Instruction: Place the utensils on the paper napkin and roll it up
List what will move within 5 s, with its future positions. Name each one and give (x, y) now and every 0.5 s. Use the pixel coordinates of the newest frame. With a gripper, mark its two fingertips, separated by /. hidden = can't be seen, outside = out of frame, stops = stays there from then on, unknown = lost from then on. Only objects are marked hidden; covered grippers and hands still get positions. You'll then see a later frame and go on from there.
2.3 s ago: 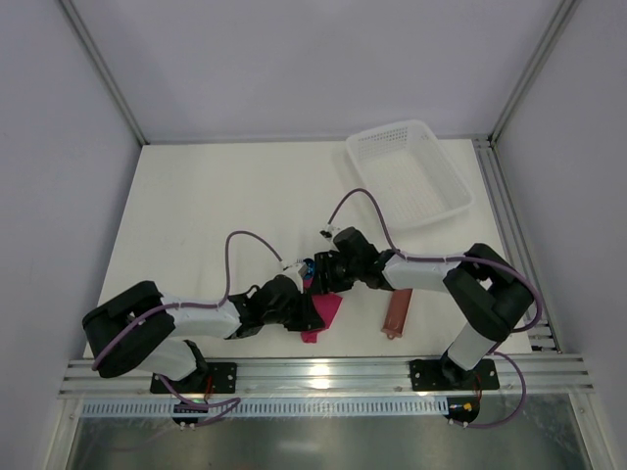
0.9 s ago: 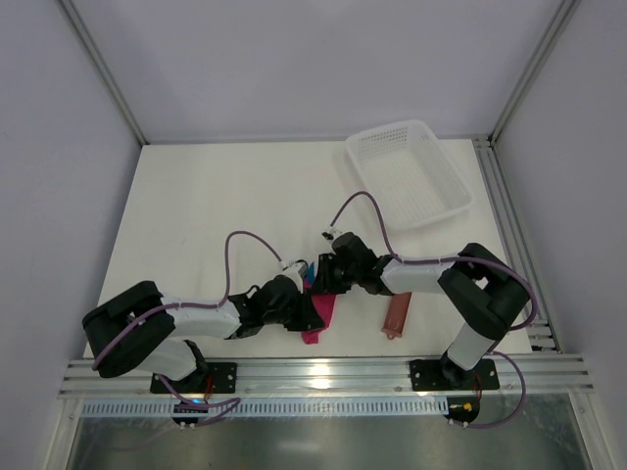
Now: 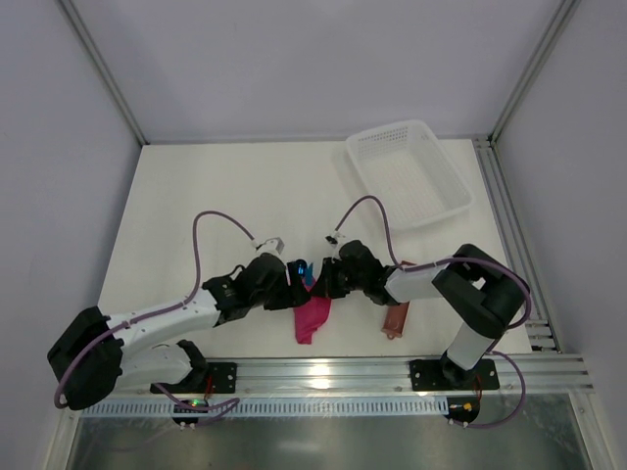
pink paper napkin: (311, 310) (309, 310) (312, 309) (316, 306) (322, 302) (328, 302) (329, 302) (328, 299) (325, 292) (324, 287) (326, 287)
blue metallic spoon: (302, 299) (300, 300) (304, 301) (310, 296) (315, 293) (320, 293) (321, 293) (320, 291) (317, 287) (315, 281) (319, 280)
blue metallic knife: (308, 301) (306, 302) (310, 302) (314, 298) (319, 295) (324, 294) (325, 294) (323, 292) (319, 287) (318, 281) (321, 280)
blue metallic fork: (299, 300) (297, 301) (302, 302) (308, 297) (314, 294) (320, 294) (320, 294) (319, 292) (316, 288) (315, 282) (318, 281)
robot's left gripper: (290, 299)/(309, 297) (283, 311)/(299, 307) (282, 310)/(297, 306) (288, 308)/(302, 305) (297, 303)/(309, 301) (308, 299)/(320, 298) (320, 303)/(328, 301) (320, 300)/(329, 298) (321, 294)/(329, 293) stops
robot's right gripper: (311, 293)/(312, 293) (308, 295)/(309, 295) (314, 294)/(314, 294) (316, 289)/(317, 289) (319, 282)/(319, 282) (325, 285)/(325, 285) (325, 284)/(325, 284) (322, 285)/(323, 285) (318, 281)/(318, 280) (318, 273)/(318, 273) (321, 271)/(321, 271)

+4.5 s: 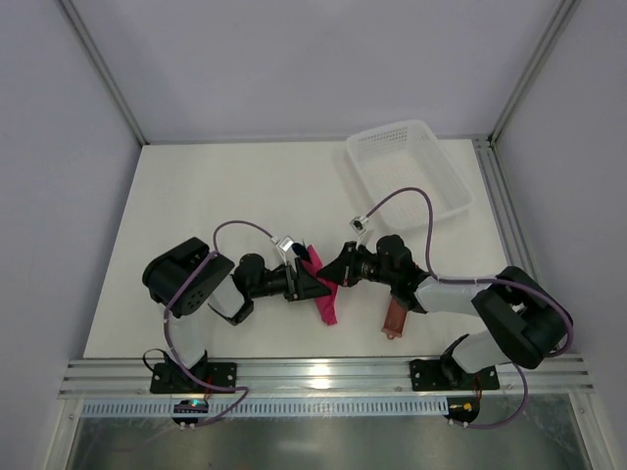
robot's left gripper: (323, 292)/(331, 290) (324, 290)/(332, 288) (324, 290)/(331, 288) (324, 291)/(330, 289) (328, 291)/(329, 290) (330, 288)/(330, 288) (329, 279)/(329, 279) (325, 287)/(325, 287) stops
robot's right gripper: (318, 273)/(318, 273) (321, 271)/(321, 271) (323, 272)/(323, 272) (324, 273)/(324, 273) (324, 275)/(325, 275) (333, 257)/(344, 254) (337, 273)/(352, 273) (330, 275)/(340, 273) (322, 282)/(335, 277) (317, 281)/(329, 277) (318, 275)/(321, 274)

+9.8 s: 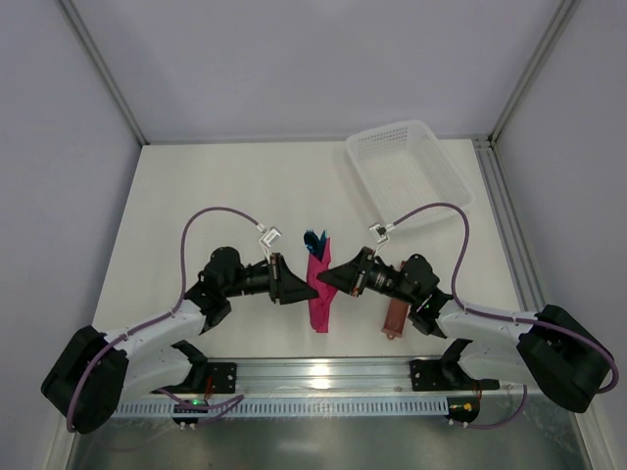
pink paper napkin: (320, 287) (320, 287) (320, 287) (321, 287) (322, 278) (319, 267) (315, 261) stops
blue metallic spoon: (316, 279) (316, 279) (315, 279) (319, 281) (319, 272) (315, 261) (311, 256) (308, 255) (305, 255) stops
blue metallic knife: (323, 279) (323, 279) (323, 279) (325, 280) (324, 271) (320, 260) (316, 254) (313, 253) (310, 253) stops
blue metallic fork: (315, 279) (315, 279) (315, 279) (316, 281) (314, 272) (310, 262) (306, 257) (303, 256) (300, 256) stops
robot's left gripper: (315, 290)/(318, 293) (318, 290)/(321, 292) (320, 290)/(322, 292) (322, 293)/(323, 293) (323, 283)/(324, 283) (319, 270)/(320, 271) (316, 267)/(317, 267) (312, 264)/(313, 265) (309, 264)/(310, 265) stops
robot's right gripper: (318, 275)/(319, 274) (318, 275)/(319, 275) (317, 276)/(317, 275) (316, 277)/(317, 276) (334, 265)/(347, 259) (324, 287)/(341, 282) (321, 286)/(329, 283) (319, 290)/(320, 290) (319, 289)/(320, 288) (321, 295)/(321, 295) (323, 298)/(333, 290)

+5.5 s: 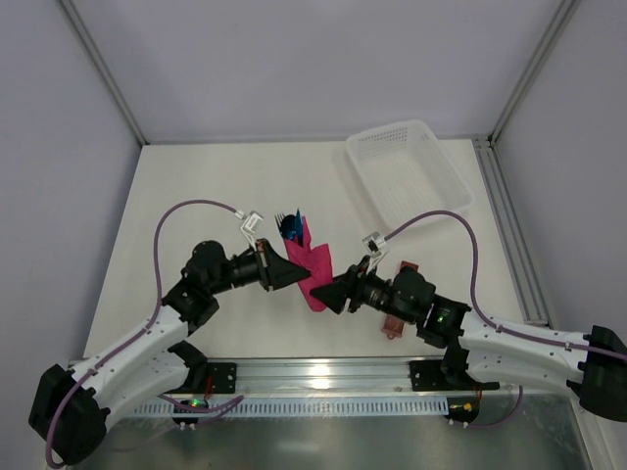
robot's right gripper: (311, 290)/(322, 283) (320, 293)/(323, 289) (338, 271)/(345, 266) (312, 274)/(326, 264) (313, 279)/(326, 267) (325, 292)/(338, 281) (324, 296)/(327, 293) (326, 294)/(327, 292) (338, 273)/(345, 269) (311, 287)/(323, 278) (303, 287)/(315, 276)

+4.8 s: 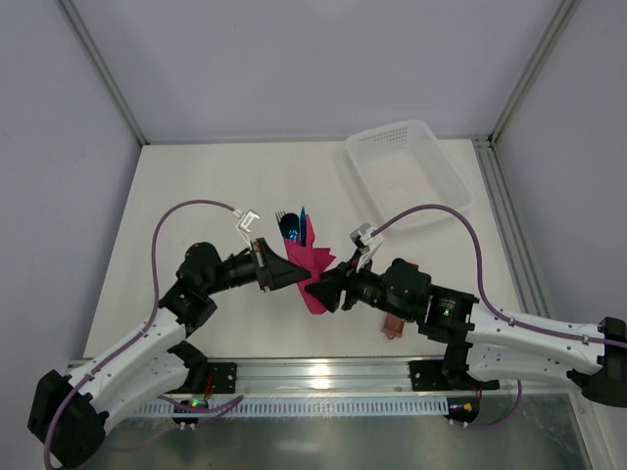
pink paper napkin: (310, 265) (312, 269) (312, 271) (312, 272) (312, 273) (312, 272) (312, 271) (313, 270) (315, 271) (317, 274) (317, 277)
blue metallic spoon: (304, 261) (306, 264) (309, 266) (309, 268) (308, 269) (308, 268) (308, 266) (309, 265) (311, 267) (312, 270) (312, 273)
blue metallic knife: (311, 258) (313, 261) (316, 263) (316, 265) (316, 267) (315, 265) (316, 263) (316, 262) (318, 264) (319, 267) (319, 270)
blue metallic fork: (299, 261) (302, 263) (305, 265) (305, 267) (304, 268) (303, 267) (304, 265) (305, 264) (307, 266) (308, 268) (309, 271)
robot's left gripper: (309, 272)/(310, 272) (312, 275)/(312, 275) (314, 278)/(314, 278) (314, 279)/(314, 280) (313, 280)/(313, 281) (312, 278)/(312, 279) (312, 277)/(313, 277) (314, 276)/(315, 277) (316, 277)/(316, 278) (317, 280)/(317, 281) (317, 283)/(317, 284)
robot's right gripper: (306, 286)/(318, 276) (305, 289)/(314, 279) (307, 293)/(318, 278) (310, 276)/(323, 264) (304, 278)/(317, 267) (315, 290)/(325, 281) (312, 294)/(322, 285) (313, 292)/(324, 282) (309, 293)/(321, 282) (309, 293)/(316, 285) (311, 295)/(315, 289)

